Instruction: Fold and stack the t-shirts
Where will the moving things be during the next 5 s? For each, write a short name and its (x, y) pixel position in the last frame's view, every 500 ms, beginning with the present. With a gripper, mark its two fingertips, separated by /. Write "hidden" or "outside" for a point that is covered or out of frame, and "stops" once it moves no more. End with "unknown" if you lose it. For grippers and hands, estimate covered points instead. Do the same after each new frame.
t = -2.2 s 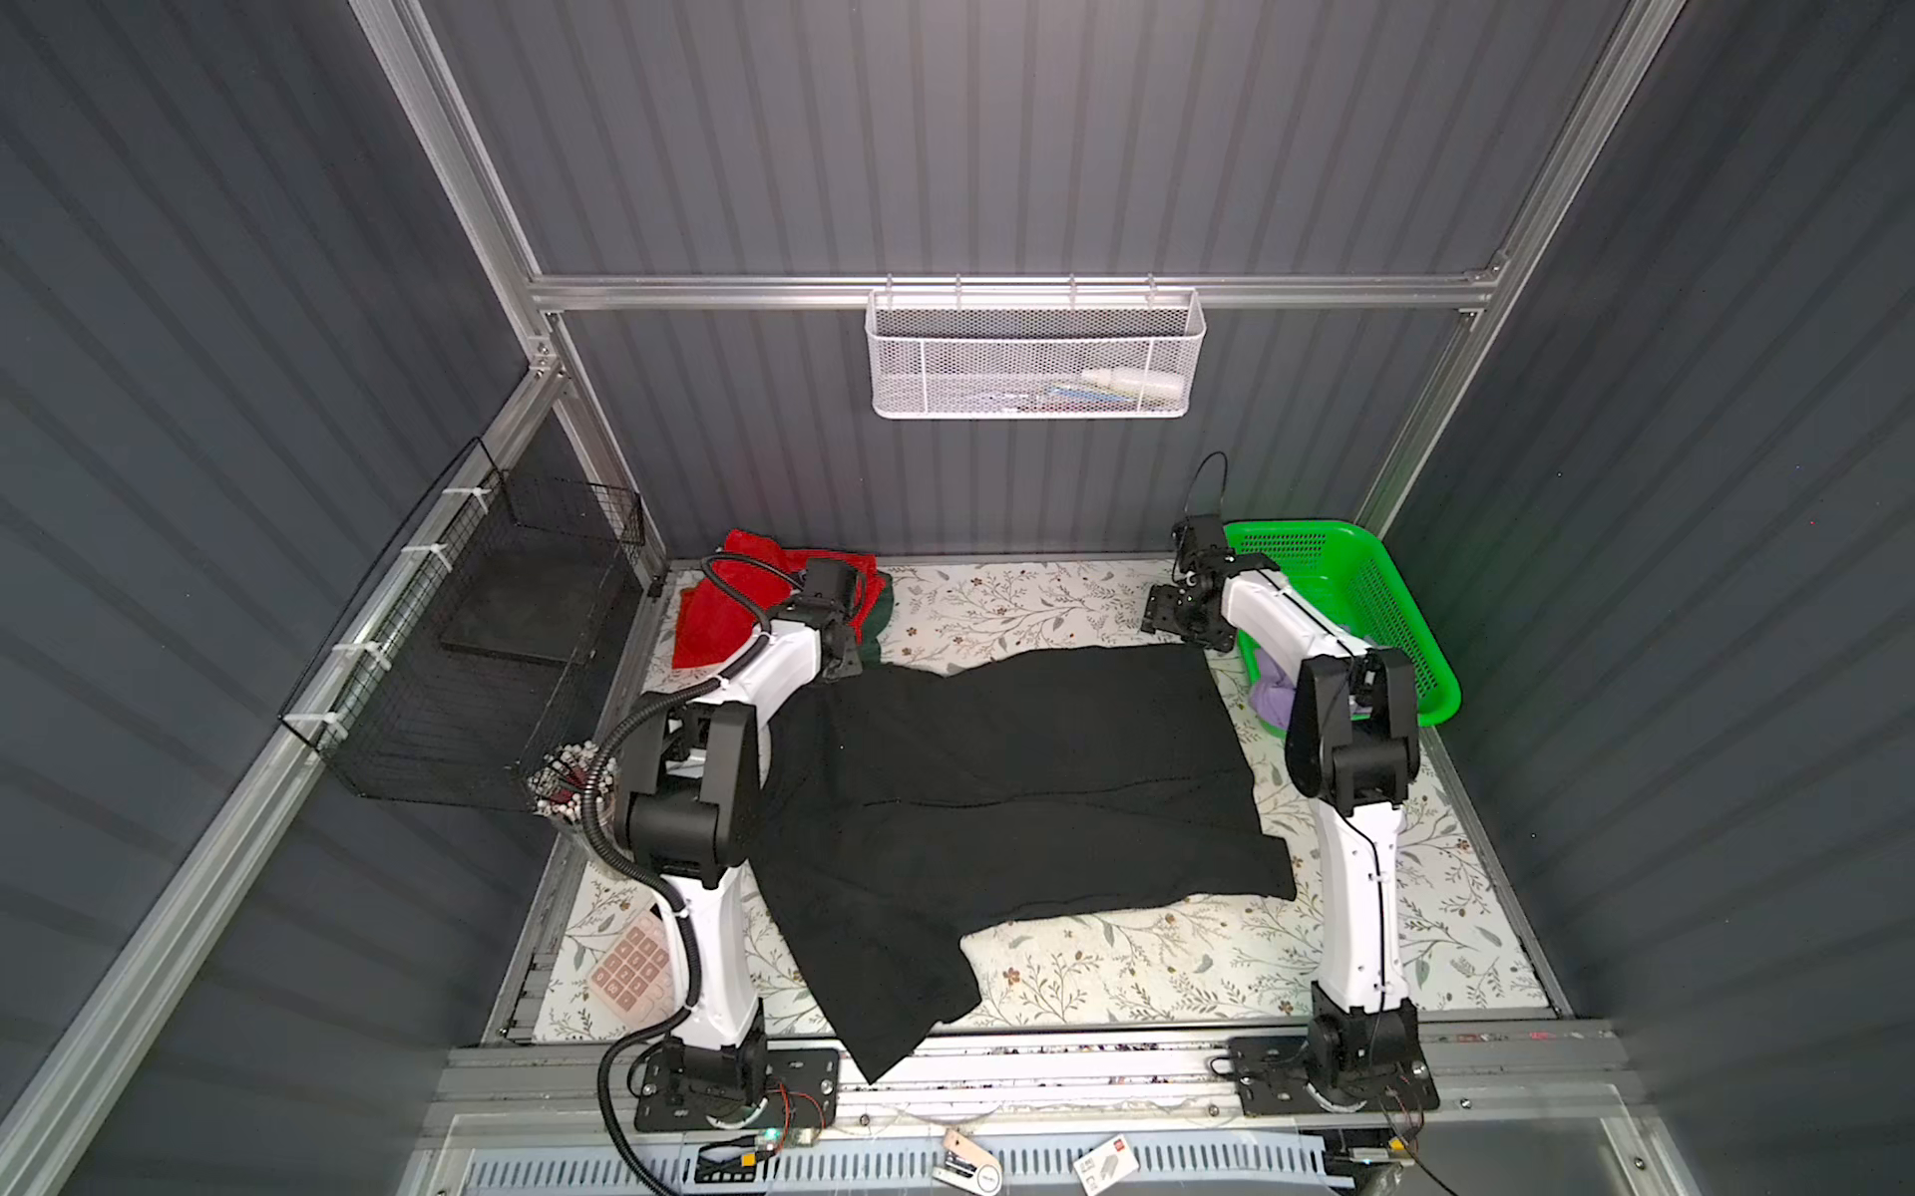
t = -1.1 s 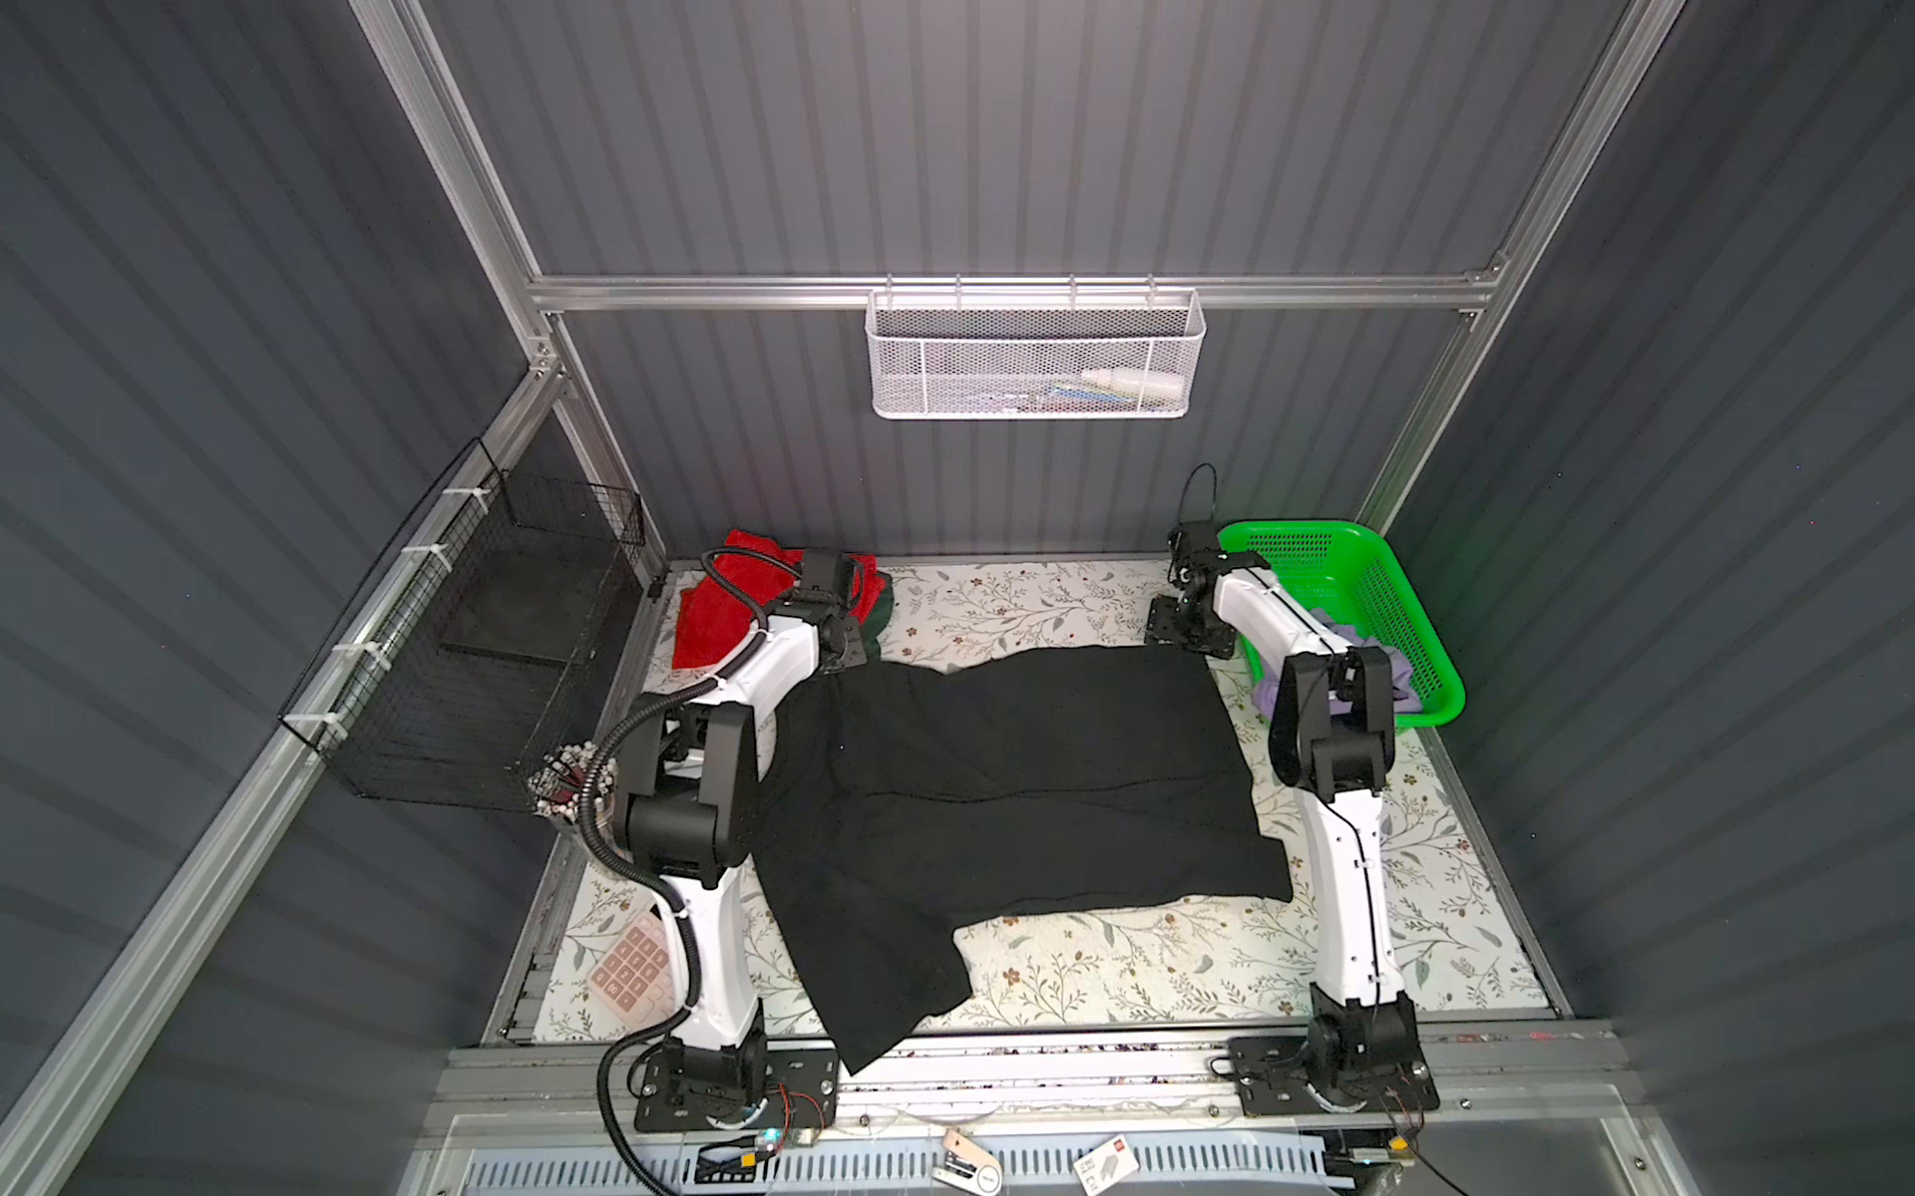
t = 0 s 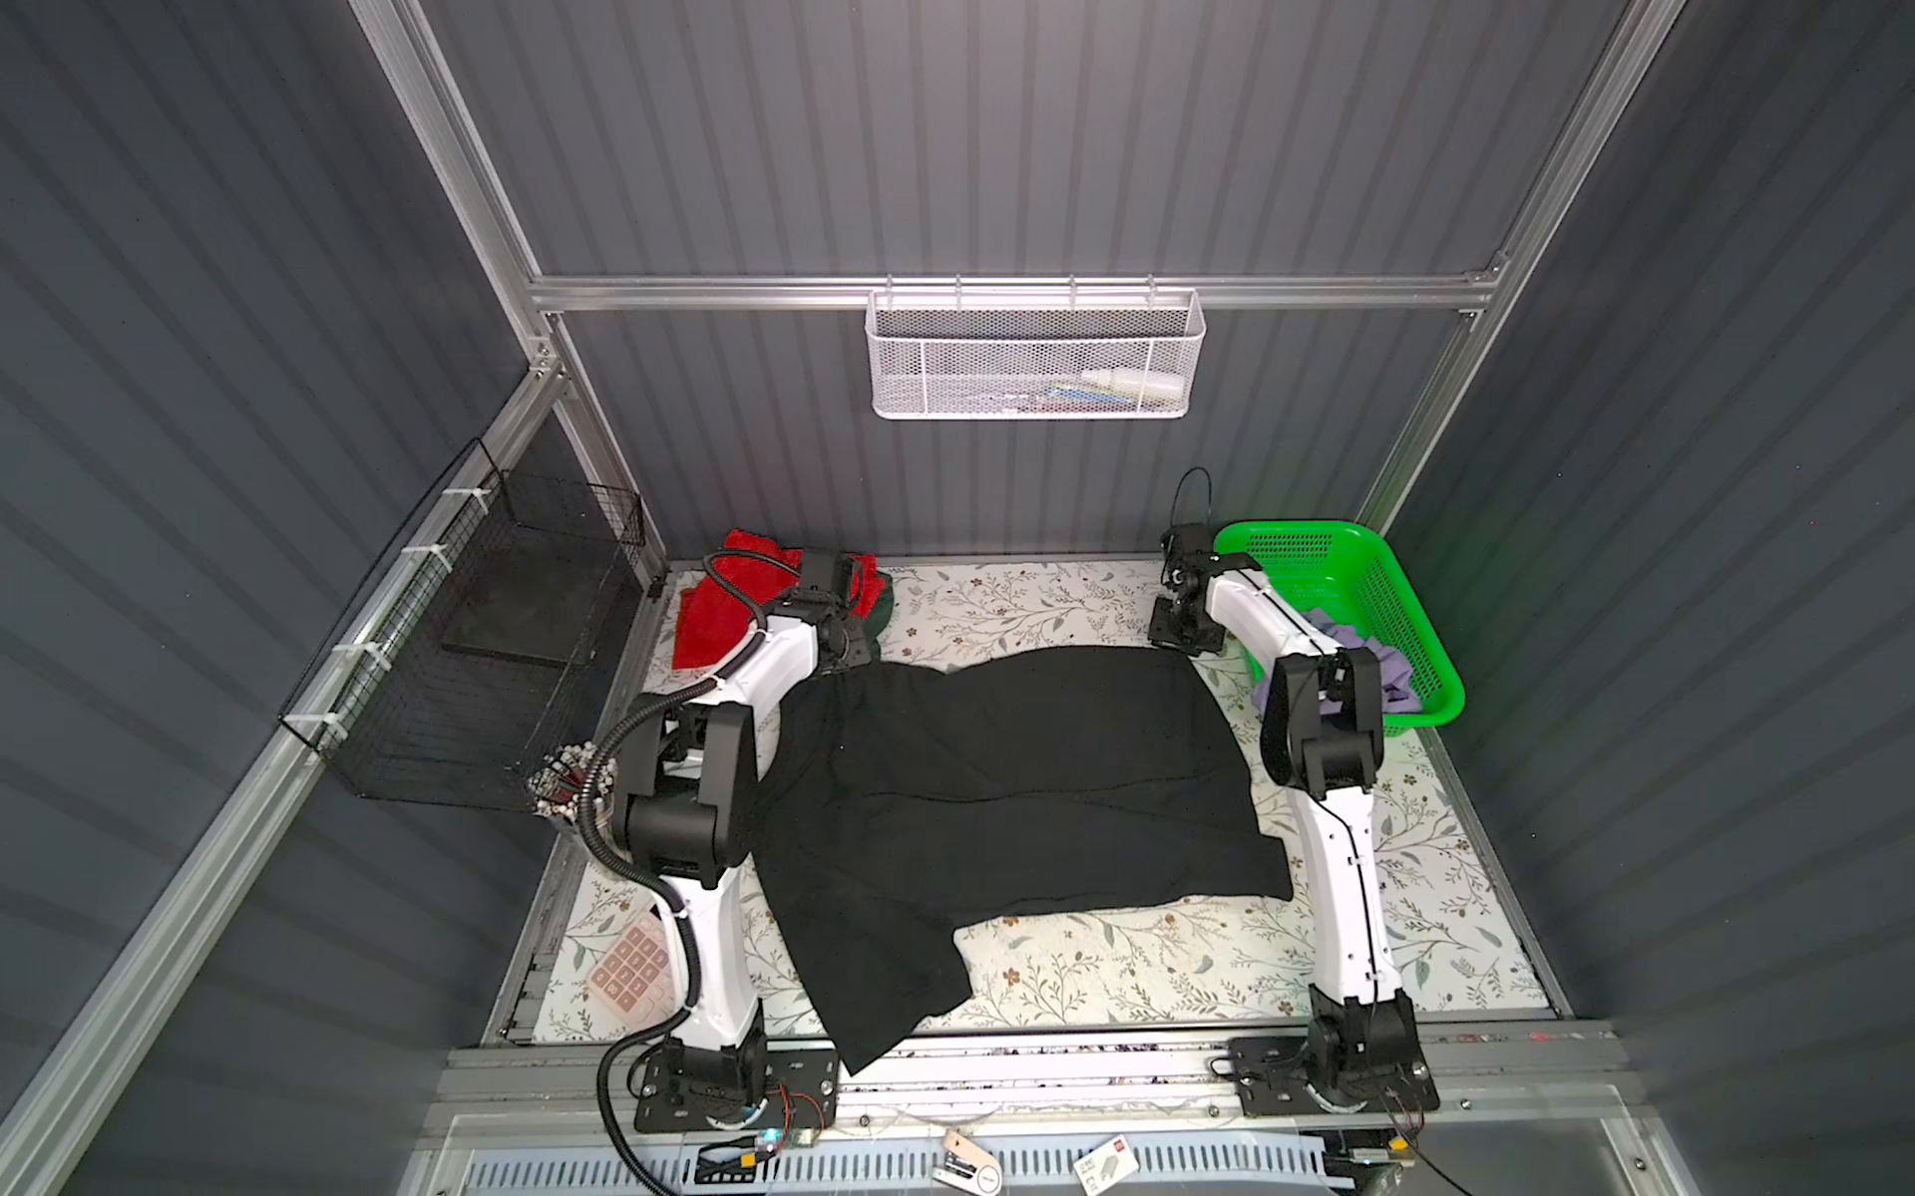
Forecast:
black t-shirt: (987, 807) (987, 807) (987, 792) (987, 789) (991, 777) (995, 765) (996, 753) (994, 762) (989, 775) stops
robot's left gripper: (838, 654)/(838, 654) (826, 655)/(826, 655) (824, 635)/(824, 635) (816, 658)/(816, 658) (808, 637)/(809, 637) (806, 637)/(806, 637) (803, 629)/(803, 629) (807, 665)/(807, 665) (799, 694)/(799, 694) (768, 732)/(811, 709) (807, 672)/(855, 650)
robot's right gripper: (1171, 647)/(1177, 648) (1181, 655)/(1183, 655) (1185, 624)/(1186, 624) (1194, 629)/(1195, 629) (1195, 601)/(1197, 601) (1202, 574)/(1203, 574) (1213, 558)/(1215, 558) (1206, 592)/(1208, 592) (1219, 619)/(1220, 620) (1229, 630)/(1253, 637) (1166, 650)/(1218, 667)

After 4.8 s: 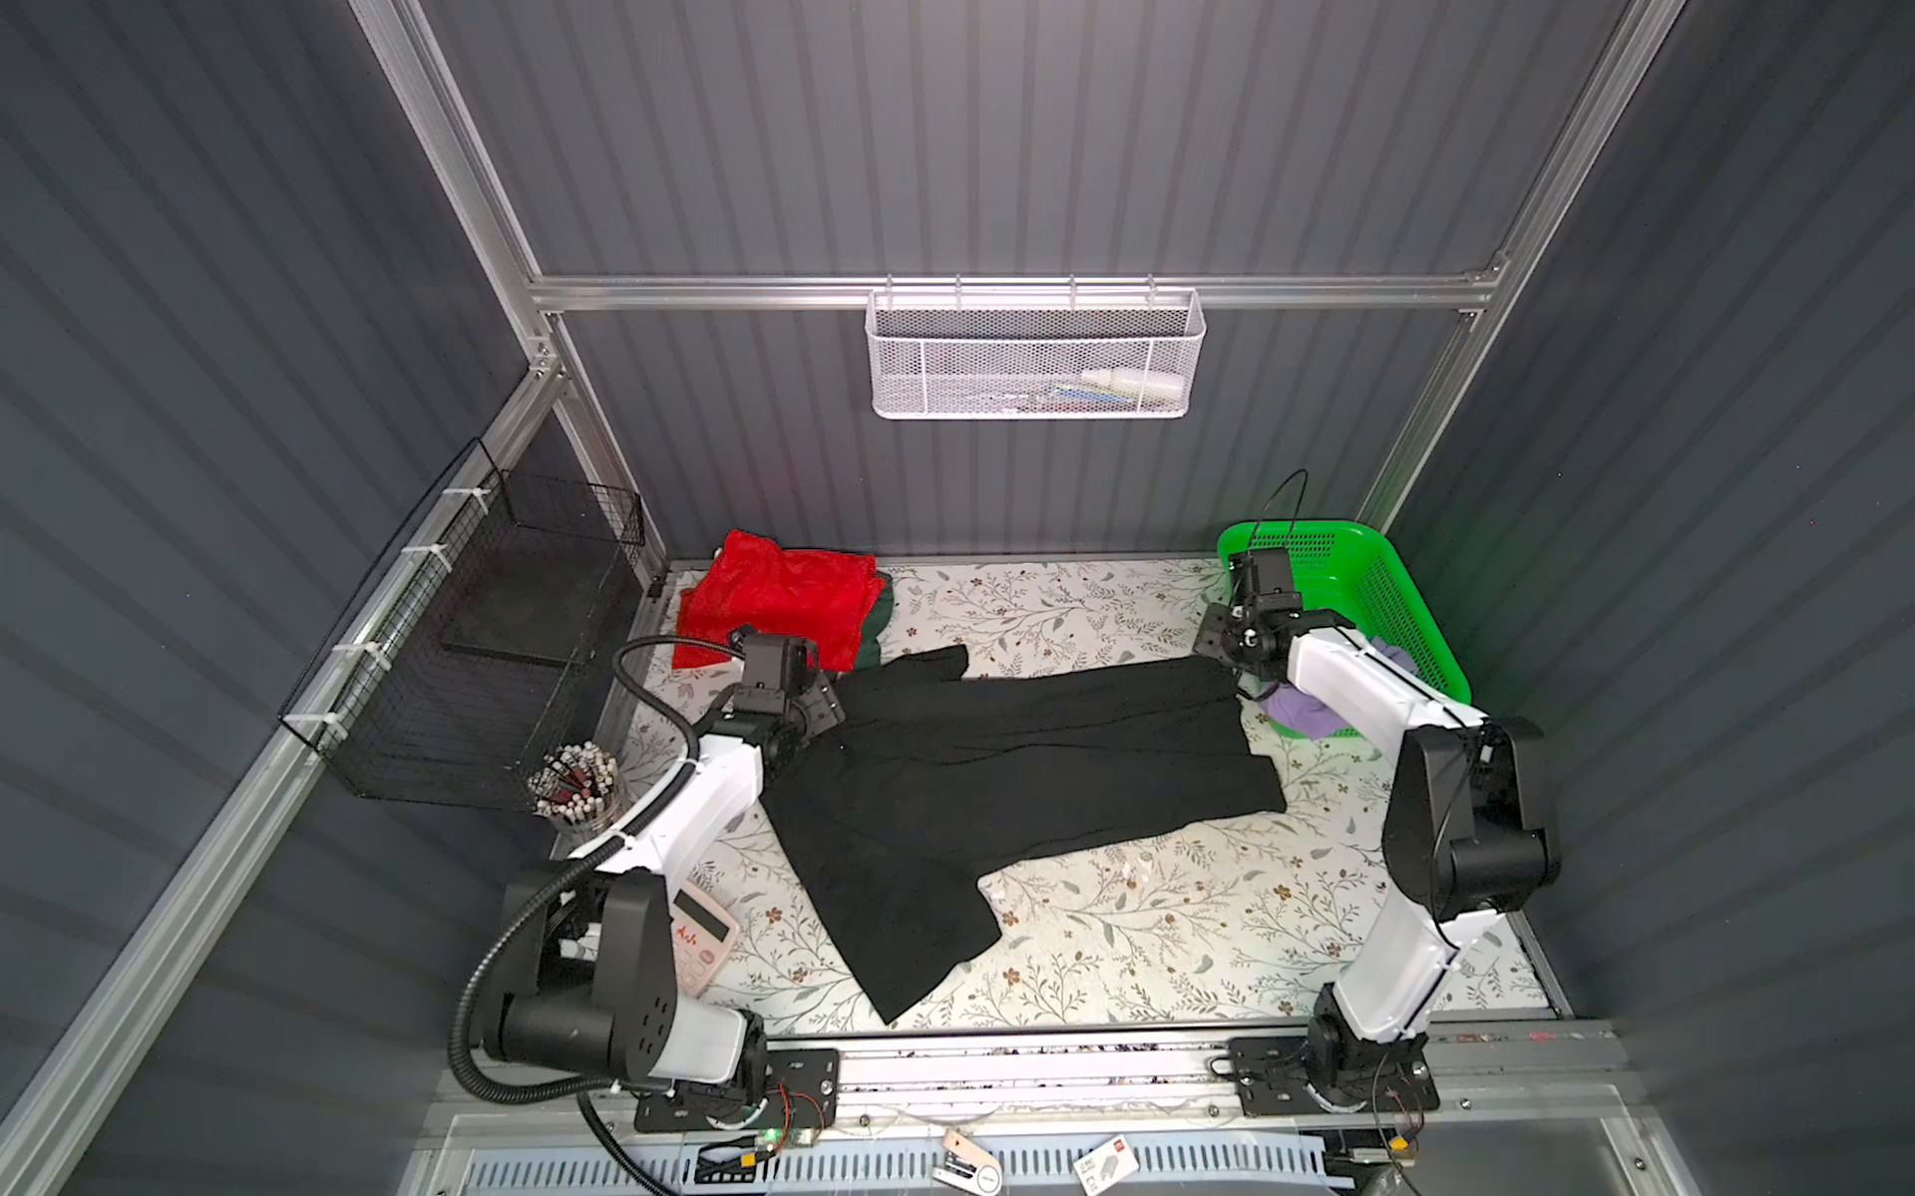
robot's left gripper: (777, 719)/(826, 694) (865, 639)/(912, 626) (903, 671)/(941, 668) (914, 674)/(914, 674) (930, 683)/(930, 683) (907, 742)/(941, 739) (839, 659)/(884, 645) (871, 651)/(911, 642) (908, 670)/(940, 667) (890, 683)/(922, 683) (914, 685)/(915, 685)
robot's right gripper: (1204, 634)/(1243, 648) (1168, 688)/(1225, 709) (1166, 732)/(1218, 749) (1155, 728)/(1202, 746) (1150, 724)/(1193, 741) (1148, 722)/(1191, 739) (1149, 730)/(1193, 748) (1148, 740)/(1193, 759) stops

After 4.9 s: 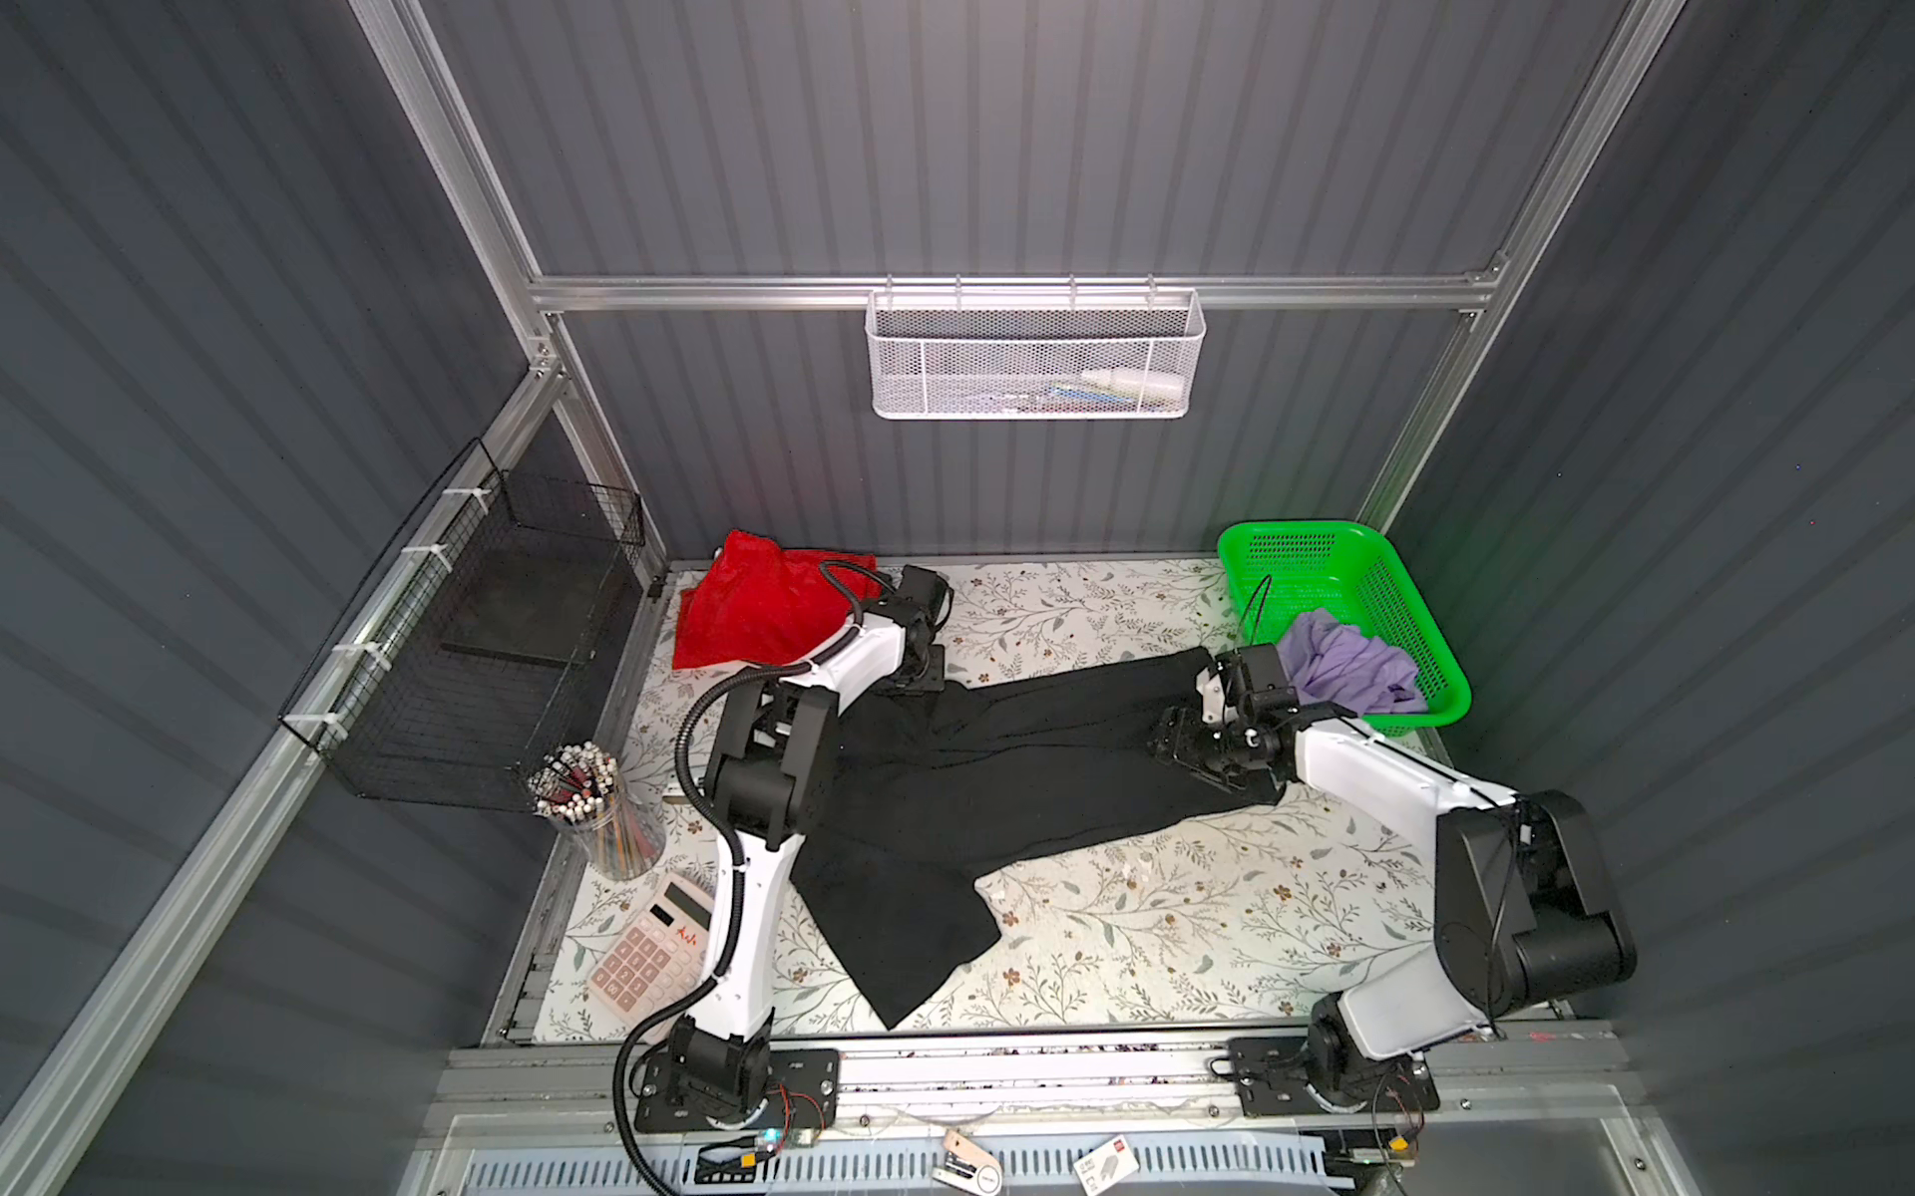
robot's left gripper: (914, 685)/(915, 685) (907, 650)/(908, 649) (904, 681)/(905, 681) (890, 796)/(891, 795) (847, 816)/(869, 808) (817, 830)/(848, 815) (786, 786)/(819, 765) (794, 771)/(825, 752) (809, 758)/(831, 745) stops
robot's right gripper: (1144, 747)/(1186, 766) (1145, 747)/(1185, 765) (1144, 747)/(1183, 764) (1141, 741)/(1180, 758) (1145, 717)/(1187, 734) (1134, 686)/(1178, 701) (1056, 685)/(1102, 690) (1012, 684)/(1061, 684) (1001, 704)/(1049, 700) (1024, 721)/(1073, 713) (1045, 712)/(1092, 700)

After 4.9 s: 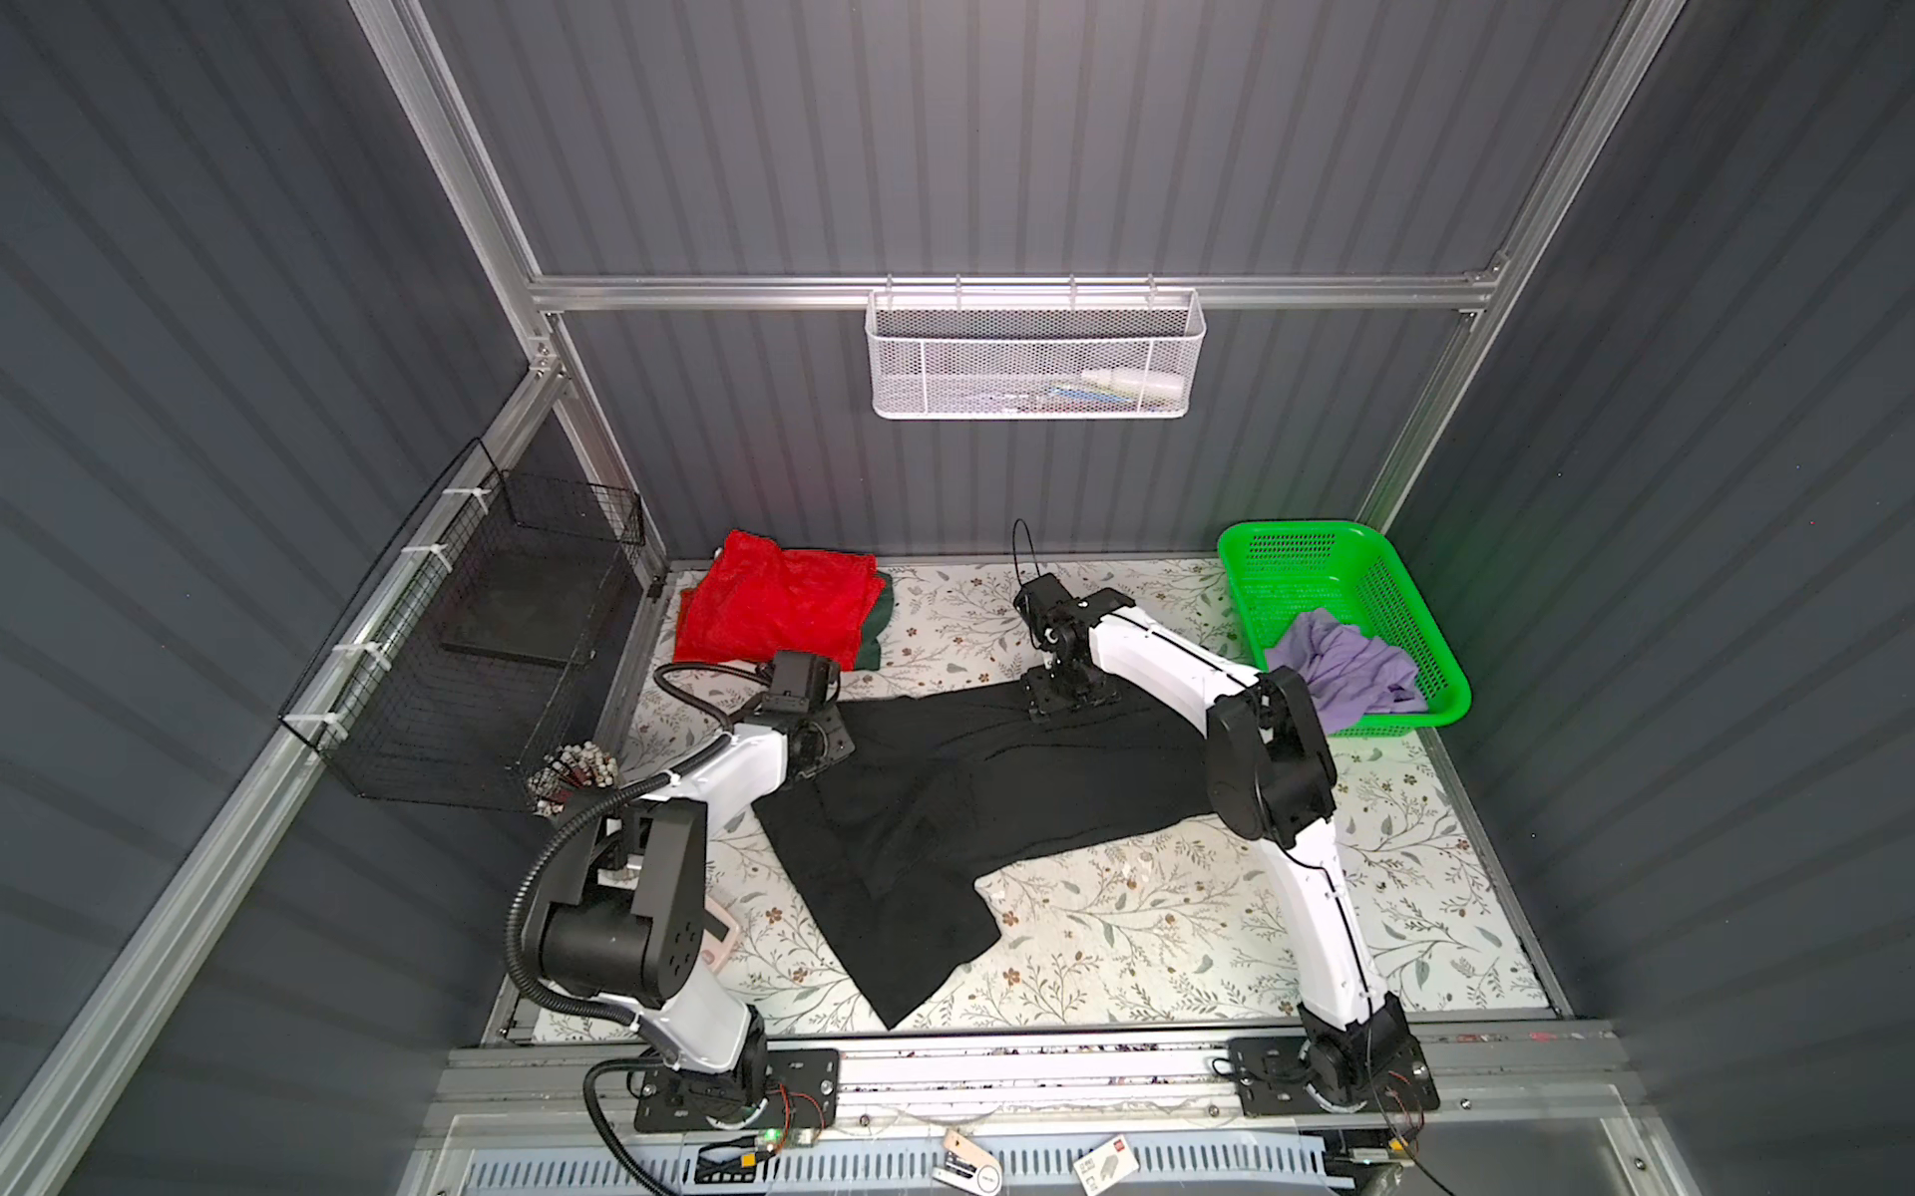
robot's left gripper: (810, 753)/(831, 741) (809, 751)/(833, 739) (808, 746)/(838, 728) (805, 755)/(838, 735) (805, 761)/(840, 741) (806, 767)/(842, 747) (813, 769)/(847, 748) (807, 793)/(842, 772) (807, 798)/(842, 777) (808, 819)/(845, 798) (833, 822)/(866, 806)
robot's right gripper: (1040, 715)/(1088, 702) (1131, 676)/(1181, 673) (1170, 642)/(1215, 638) (1186, 654)/(1227, 649) (1192, 668)/(1230, 666) (1202, 662)/(1221, 662) (1214, 660)/(1215, 660) (1214, 666)/(1214, 666) (1222, 687)/(1223, 687) (1238, 697)/(1239, 697) (1242, 700)/(1243, 700)

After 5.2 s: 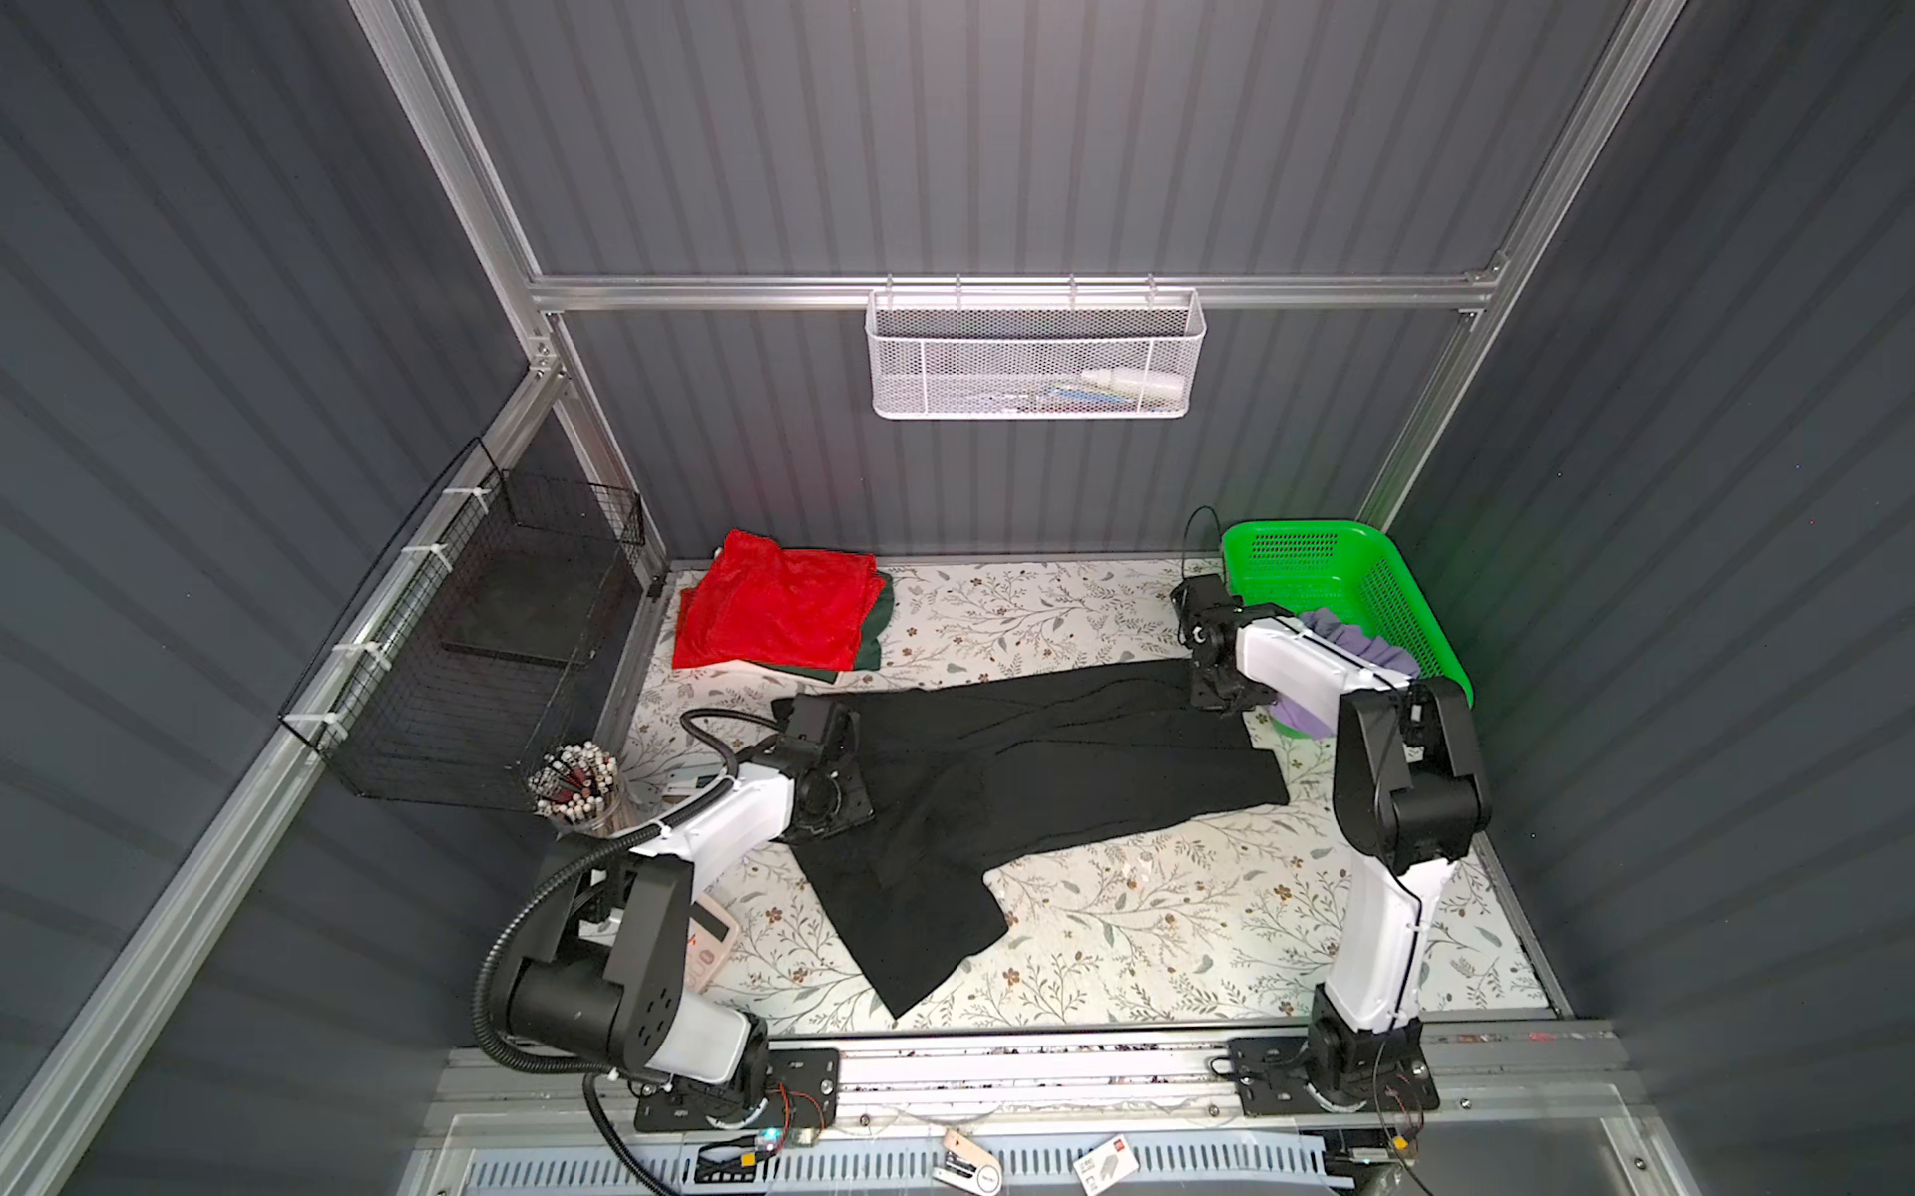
robot's left gripper: (830, 822)/(864, 807) (851, 798)/(851, 798) (845, 741)/(845, 741) (842, 684)/(842, 684) (840, 634)/(841, 634) (838, 702)/(838, 702) (831, 723)/(831, 723) (837, 727)/(837, 727) (857, 641)/(858, 640) (806, 692)/(866, 671) (809, 716)/(856, 698)
robot's right gripper: (1242, 698)/(1242, 698) (1240, 697)/(1241, 697) (1234, 657)/(1235, 657) (1224, 626)/(1225, 626) (1228, 594)/(1229, 595) (1244, 630)/(1244, 630) (1257, 648)/(1266, 650) (1214, 657)/(1245, 670) (1083, 690)/(1109, 695) (1101, 677)/(1144, 683) (1104, 678)/(1146, 684)

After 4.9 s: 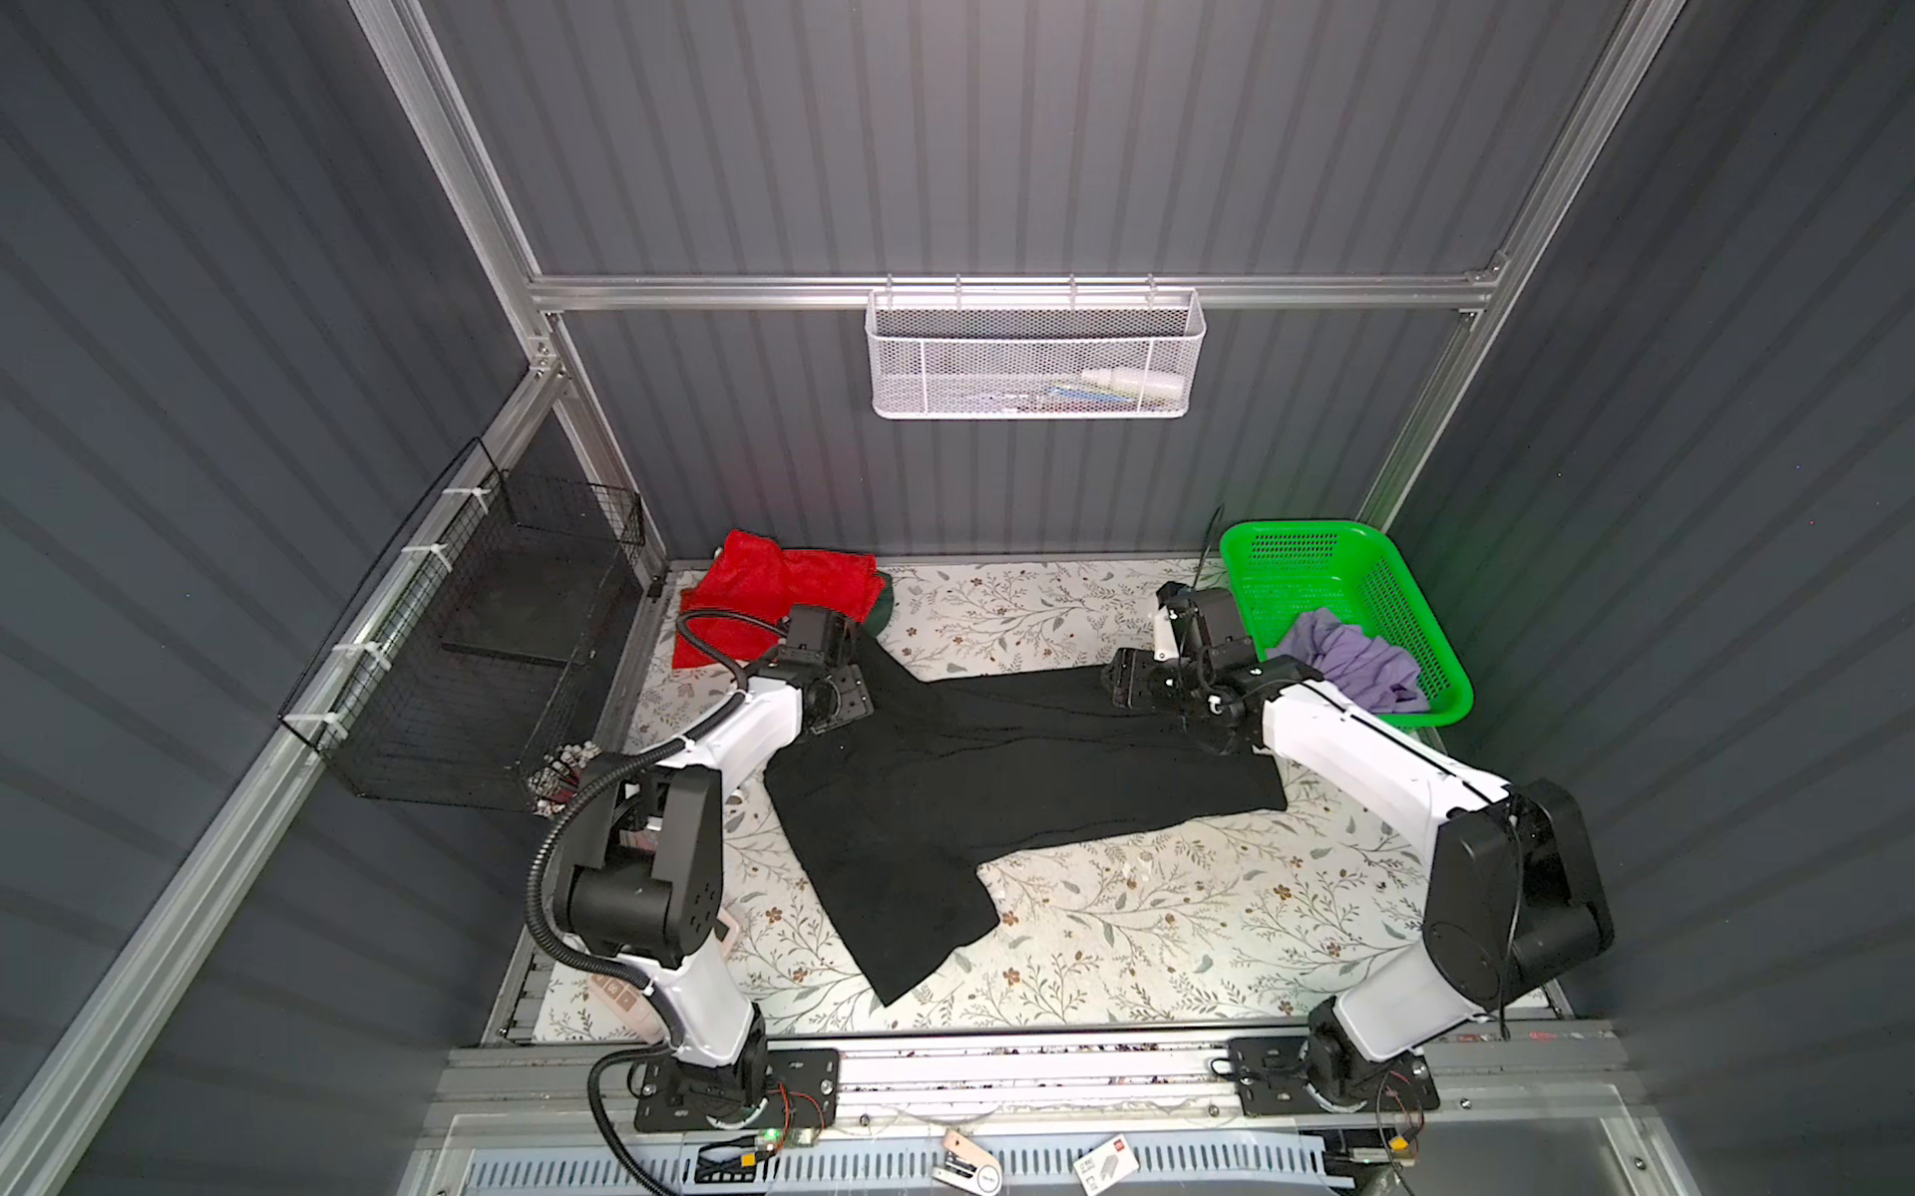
robot's left gripper: (806, 716)/(855, 698) (823, 715)/(855, 704) (841, 685)/(841, 685) (842, 682)/(843, 682) (834, 650)/(835, 650) (841, 680)/(841, 680) (859, 753)/(859, 753) (822, 796)/(822, 796) (798, 827)/(860, 795) (852, 871)/(915, 848) (857, 917)/(919, 896)
robot's right gripper: (1103, 677)/(1144, 683) (1125, 676)/(1167, 683) (1131, 682)/(1173, 689) (1134, 682)/(1176, 689) (1134, 685)/(1175, 693) (1125, 705)/(1164, 714) (1121, 711)/(1159, 720) (1129, 723)/(1171, 731) (1183, 728)/(1254, 751) (1260, 783)/(1316, 822) (1257, 789)/(1298, 823)

